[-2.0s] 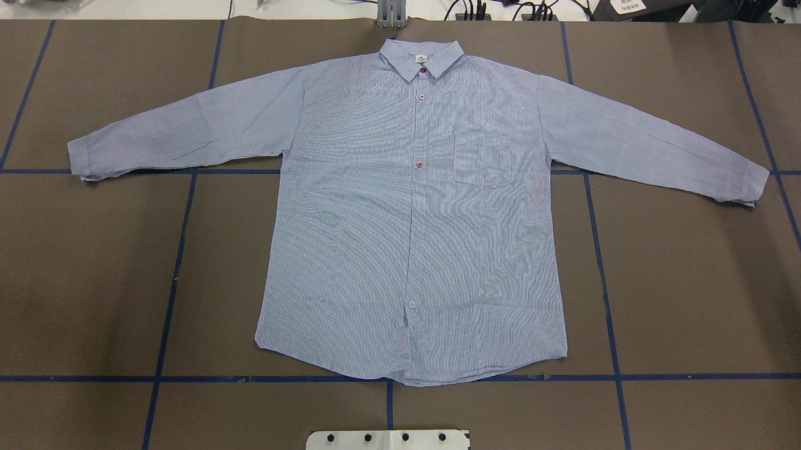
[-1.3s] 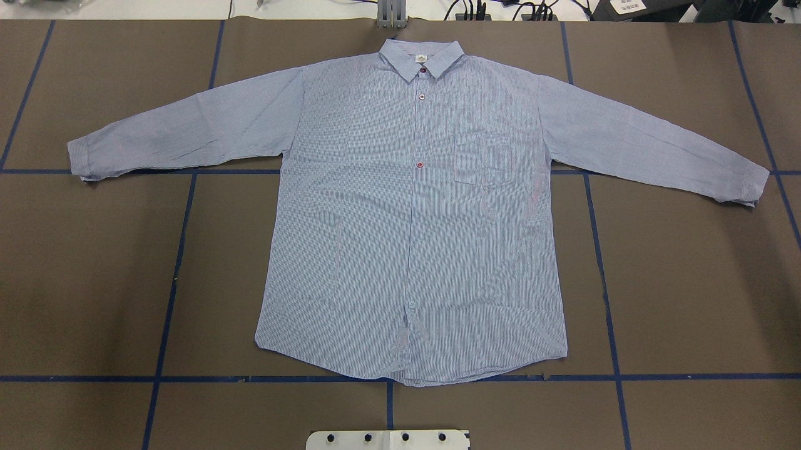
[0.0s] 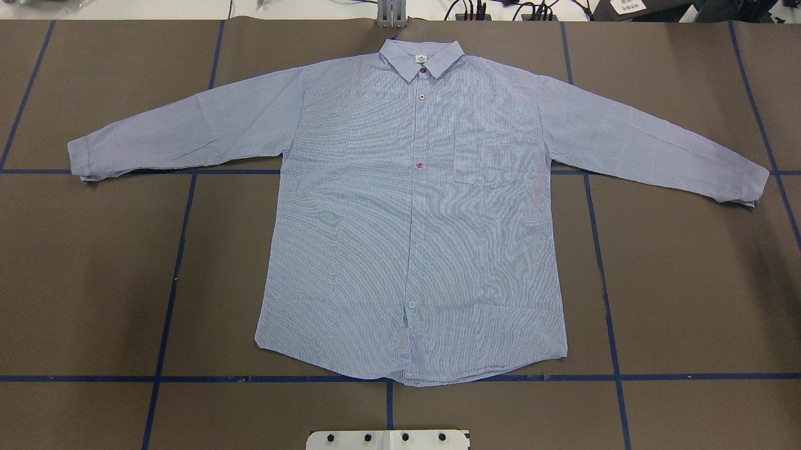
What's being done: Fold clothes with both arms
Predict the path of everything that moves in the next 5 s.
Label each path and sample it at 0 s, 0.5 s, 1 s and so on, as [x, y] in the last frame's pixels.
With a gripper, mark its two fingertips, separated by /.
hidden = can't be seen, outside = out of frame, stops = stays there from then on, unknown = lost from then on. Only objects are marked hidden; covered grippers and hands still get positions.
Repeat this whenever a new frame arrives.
robot's right gripper: outside [778, 179]/outside [757, 190]/[798, 191] [747, 199]/[785, 199] [746, 203]/[772, 203] [745, 201]/[767, 201] [745, 201]/[765, 201] [746, 201]/[766, 201] [750, 201]/[759, 202] [754, 200]/[755, 200] [752, 181]/[752, 181]

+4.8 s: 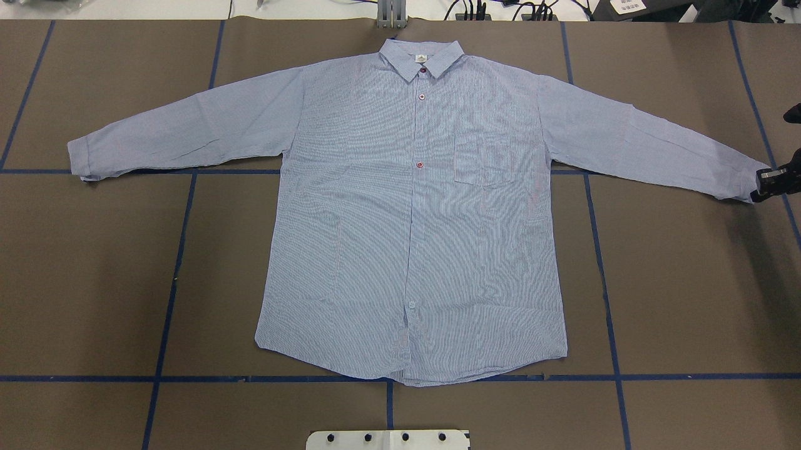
light blue striped shirt: [417, 206] [416, 206] [409, 206] [398, 207] [394, 208] [390, 209] stops
robot's right gripper: [754, 193]/[754, 193] [740, 156]/[741, 156] [683, 104]/[684, 104] [565, 76]/[565, 76] [461, 65]/[461, 65] [392, 54]/[392, 54] [359, 86]/[359, 86] [348, 130]/[349, 130] [326, 134]/[340, 134] [296, 126]/[340, 124] [330, 102]/[382, 103]

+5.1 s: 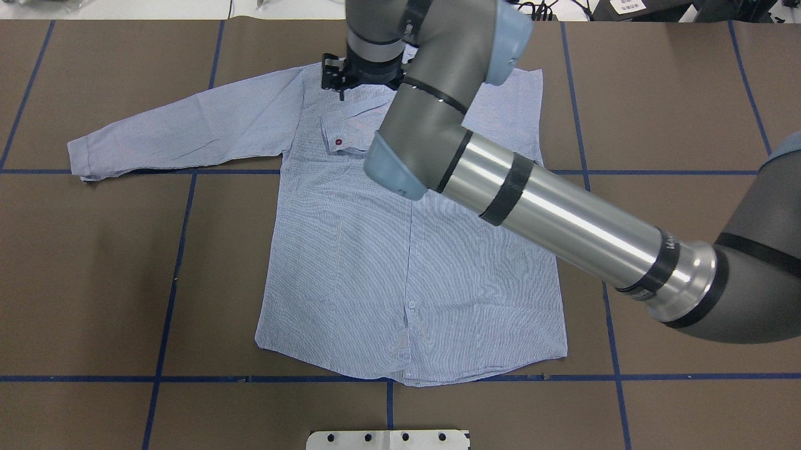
robot's left gripper: outside outside/[10, 130] outside/[37, 135] [37, 159]/[80, 154] [45, 163]/[83, 157] [59, 159]/[86, 155] [63, 159]/[86, 155] [69, 162]/[89, 158] [74, 162]/[88, 159] [76, 161]/[87, 159] [80, 161]/[81, 161]
robot's right gripper: [351, 96]/[403, 97] [526, 79]/[583, 71] [649, 85]/[705, 72] [670, 93]/[726, 81] [674, 95]/[729, 84] [673, 95]/[728, 84] [673, 95]/[728, 83] [673, 95]/[728, 83] [672, 94]/[728, 83] [672, 94]/[728, 83] [667, 98]/[722, 87]

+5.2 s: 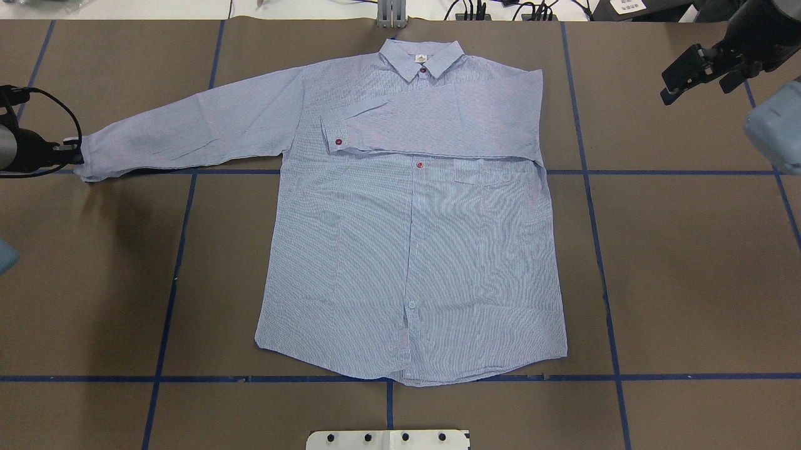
light blue striped shirt: [386, 210] [387, 210] [391, 211] [399, 213] [406, 214] [411, 216] stops
robot's left gripper: [81, 160]/[81, 160] [94, 151]/[95, 151] [137, 128]/[137, 128] [201, 91]/[202, 91] [301, 76]/[302, 76] [391, 52]/[391, 52] [427, 65]/[427, 65] [439, 100]/[439, 100] [469, 166]/[469, 166] [470, 187]/[488, 174] [417, 197]/[454, 170]
robot's right gripper: [666, 100]/[721, 88] [666, 101]/[721, 90] [674, 105]/[729, 94] [690, 117]/[745, 106] [698, 124]/[754, 113] [718, 134]/[773, 122] [721, 136]/[776, 124] [721, 137]/[777, 126] [721, 139]/[776, 128] [720, 140]/[775, 130] [707, 137]/[760, 130]

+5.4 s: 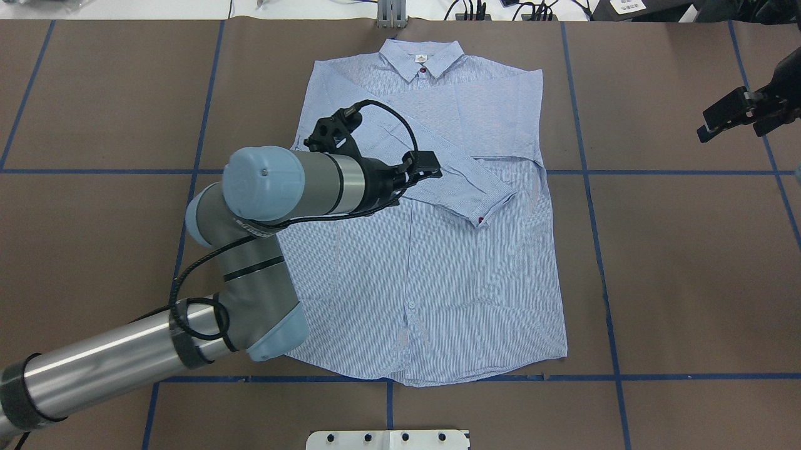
robot's left gripper: [359, 195]/[402, 174] [275, 211]/[322, 199] [261, 216]/[307, 205] stops
robot's right gripper: [685, 157]/[734, 155] [651, 214]/[698, 218] [583, 277]/[630, 282] [549, 322]/[596, 324] [535, 341]/[582, 341] [538, 347]/[584, 347] [547, 349]/[579, 350] [551, 350]/[577, 350] [548, 356]/[575, 356] stops

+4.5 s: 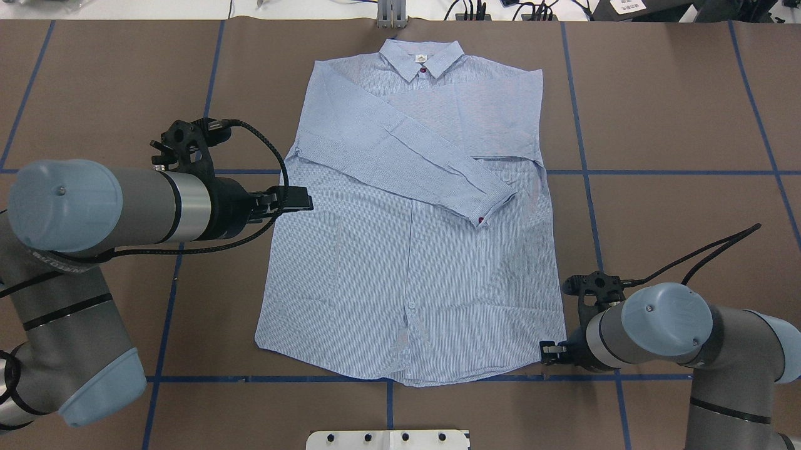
robot's left gripper: [263, 214]/[309, 203] [264, 214]/[310, 203] [264, 214]/[310, 203] [263, 215]/[309, 203] [259, 217]/[306, 205] [245, 263]/[290, 249] [242, 308]/[287, 292] [246, 328]/[290, 313] [252, 336]/[289, 324] [254, 338]/[285, 328] [255, 338]/[284, 329]
robot's right gripper: [547, 358]/[574, 359] [551, 358]/[576, 358] [553, 358]/[571, 358] [560, 357]/[561, 357] [556, 353]/[556, 353] [546, 338]/[546, 338] [543, 330]/[544, 330] [544, 326]/[545, 326] stops

